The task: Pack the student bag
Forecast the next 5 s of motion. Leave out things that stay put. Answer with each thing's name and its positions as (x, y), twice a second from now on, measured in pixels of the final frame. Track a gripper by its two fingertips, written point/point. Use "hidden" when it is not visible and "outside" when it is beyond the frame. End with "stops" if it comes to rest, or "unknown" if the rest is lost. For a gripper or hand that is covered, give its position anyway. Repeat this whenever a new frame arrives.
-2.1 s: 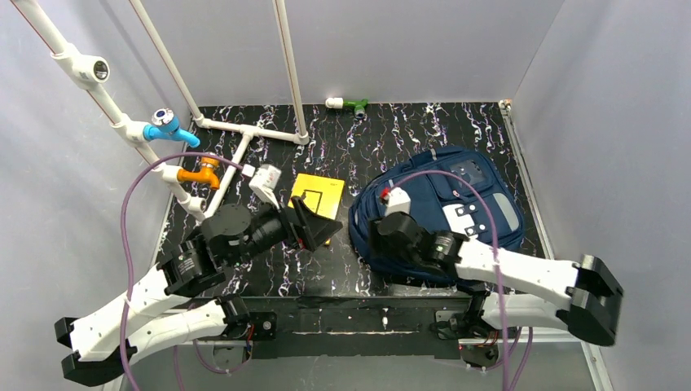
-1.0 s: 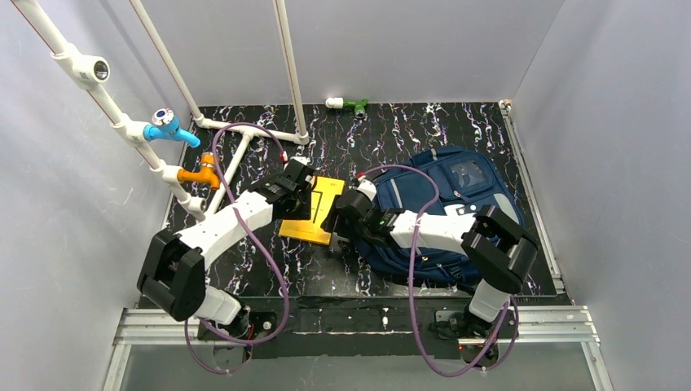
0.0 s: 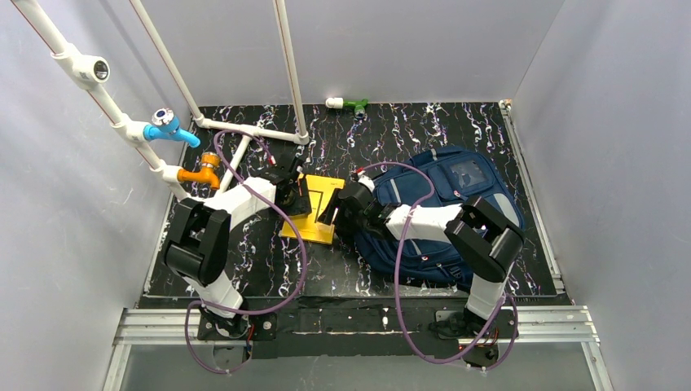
robot's left gripper: (287, 218)/(305, 216) (289, 223)/(301, 221) (298, 230)/(313, 226) (293, 237)/(314, 228) (292, 240)/(313, 231) (291, 240)/(312, 231) (288, 241)/(304, 234) (293, 239)/(299, 237) (295, 235)/(299, 233) (315, 204)/(319, 202) (323, 202)/(329, 200)
robot's right gripper: (320, 218)/(336, 224) (323, 218)/(339, 223) (325, 221)/(344, 219) (328, 224)/(346, 220) (333, 224)/(346, 221) (337, 222)/(346, 221) (341, 218)/(341, 218) (337, 215)/(338, 215) (334, 215)/(337, 214) (329, 221)/(335, 220) (321, 229)/(330, 228)

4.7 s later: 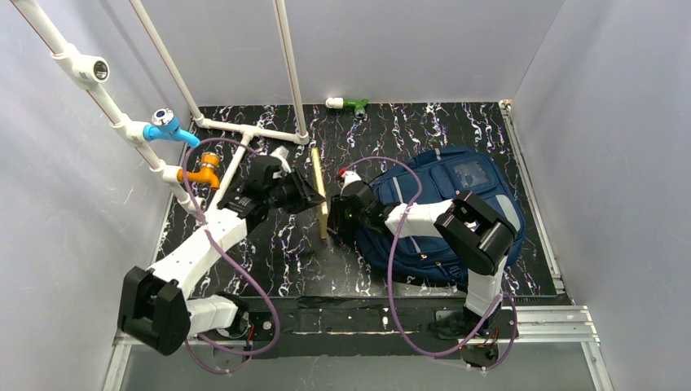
yellow book: (320, 192) (310, 200) (299, 206) (290, 212) (289, 214) (288, 215) (286, 223) (287, 224) (290, 227) (297, 229) (308, 227)
robot's left gripper: (319, 201)/(323, 200) (323, 203)/(329, 201) (304, 210)/(325, 206) (294, 197)/(320, 201) (288, 173)/(314, 185) (279, 191)/(304, 195) (281, 215)/(306, 215) (275, 195)/(301, 199) (280, 205)/(305, 206) (280, 210)/(304, 208) (282, 219)/(304, 213)
robot's right gripper: (326, 224)/(333, 223) (321, 229)/(330, 228) (324, 226)/(333, 226) (325, 221)/(337, 225) (320, 223)/(332, 228) (315, 221)/(324, 230) (315, 218)/(329, 227) (315, 218)/(330, 227) (313, 215)/(329, 224) (316, 209)/(330, 218) (319, 200)/(331, 209)

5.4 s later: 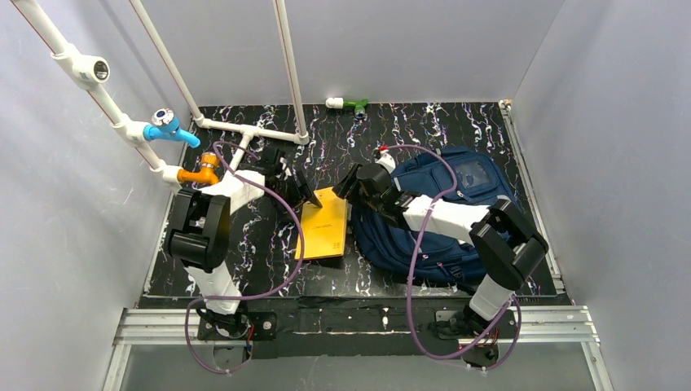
yellow book: (323, 224) (341, 225) (358, 230) (369, 231) (372, 229) (373, 226) (372, 206) (366, 176) (358, 167) stops
navy blue backpack: (439, 216) (443, 216) (450, 217) (456, 218) (457, 218) (456, 218) (454, 217) stops
robot's left gripper: (304, 219)/(321, 208) (336, 209)/(351, 198) (350, 210)/(365, 199) (357, 218)/(372, 207) (357, 219)/(372, 207) (352, 220)/(369, 210) (339, 198)/(355, 210) (306, 188)/(331, 206) (294, 164)/(324, 182) (344, 161)/(351, 203) (365, 162)/(363, 189)
robot's right gripper: (332, 188)/(345, 195) (346, 183)/(364, 192) (351, 201)/(375, 206) (372, 214)/(401, 217) (379, 227)/(400, 231) (376, 227)/(379, 229) (393, 200)/(395, 203) (368, 178)/(368, 183) (377, 169)/(375, 174) stops

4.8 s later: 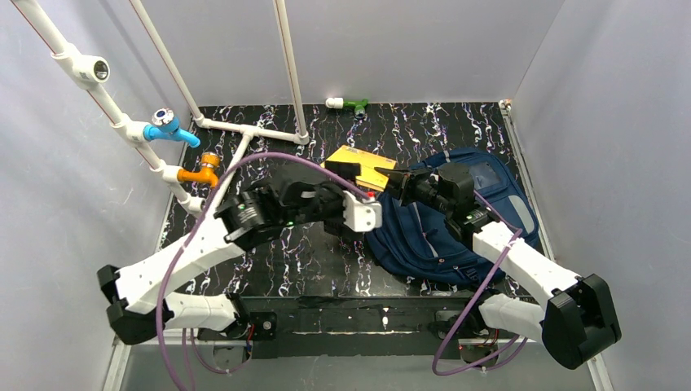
yellow book: (360, 167) (363, 169) (366, 173) hidden (317, 203) (287, 215) (288, 220) (303, 221) (339, 215) (378, 219) hidden
navy blue backpack: (450, 217) (450, 217) (450, 217) (450, 217) (450, 217) (451, 217) (451, 217) (440, 216) (434, 217) stops
robot's left gripper: (360, 169)/(359, 208) (365, 164)/(364, 184) (366, 176)/(365, 178) (338, 186)/(339, 189) (315, 201)/(317, 202) (279, 206)/(282, 207) (283, 211)/(286, 211) (297, 215)/(300, 215) (343, 209)/(345, 208) (374, 211)/(376, 210) (422, 203)/(424, 202)
robot's right gripper: (376, 170)/(375, 174) (377, 171)/(376, 176) (376, 175)/(376, 180) (392, 153)/(410, 173) (376, 228)/(407, 218) (382, 254)/(403, 236) (401, 254)/(414, 242) (411, 225)/(412, 224) (409, 214)/(410, 214) (415, 210)/(416, 210) (419, 208)/(421, 208)

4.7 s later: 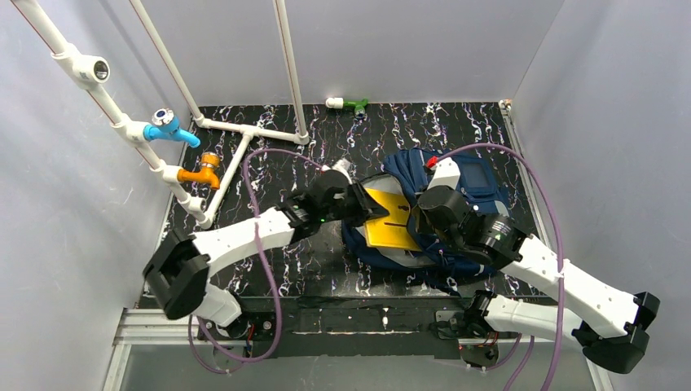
yellow book: (392, 220) hidden hidden (416, 223) hidden hidden hidden hidden hidden hidden hidden
navy blue backpack: (431, 217) (432, 216) (431, 216) (431, 217) (432, 218) (432, 218) (418, 217) (384, 206) (367, 199) stops
robot's left gripper: (385, 214)/(387, 213) (427, 202)/(429, 201) (406, 216)/(426, 209) (365, 218)/(393, 223) (328, 226)/(357, 231) (353, 233)/(353, 233) (338, 243)/(338, 243) (337, 263)/(337, 263) stops
robot's right gripper: (416, 210)/(417, 210) (421, 208)/(422, 208) (427, 209)/(428, 209) (428, 211)/(429, 211) (393, 245)/(420, 238) (419, 226)/(453, 230) (446, 227)/(473, 244) (397, 174)/(423, 180) (422, 216)/(443, 216) (404, 231)/(414, 226) (400, 231)/(413, 219)

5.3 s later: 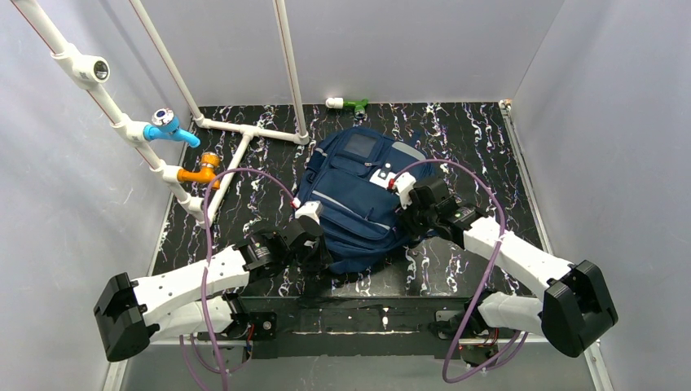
navy blue backpack: (367, 199) (364, 199) (363, 202) (364, 201) (365, 200) (365, 198) (363, 198) (360, 198) (357, 200) (352, 203) (345, 205)
robot's left gripper: (331, 261)/(331, 261) (326, 262)/(326, 262) (328, 244)/(349, 259) (356, 244)/(365, 263) (357, 223)/(358, 224) (359, 189)/(360, 190) (358, 186)/(358, 188) (352, 184)/(353, 185) (352, 185)/(353, 187) (352, 186)/(353, 187) (326, 210)/(344, 231)
robot's right gripper: (403, 226)/(410, 220) (422, 203)/(423, 203) (414, 203)/(440, 201) (417, 209)/(444, 213) (417, 215)/(443, 219) (403, 230)/(418, 224) (390, 223)/(401, 213) (385, 223)/(399, 210) (389, 219)/(390, 217) (383, 232)/(383, 232) (381, 249)/(381, 249)

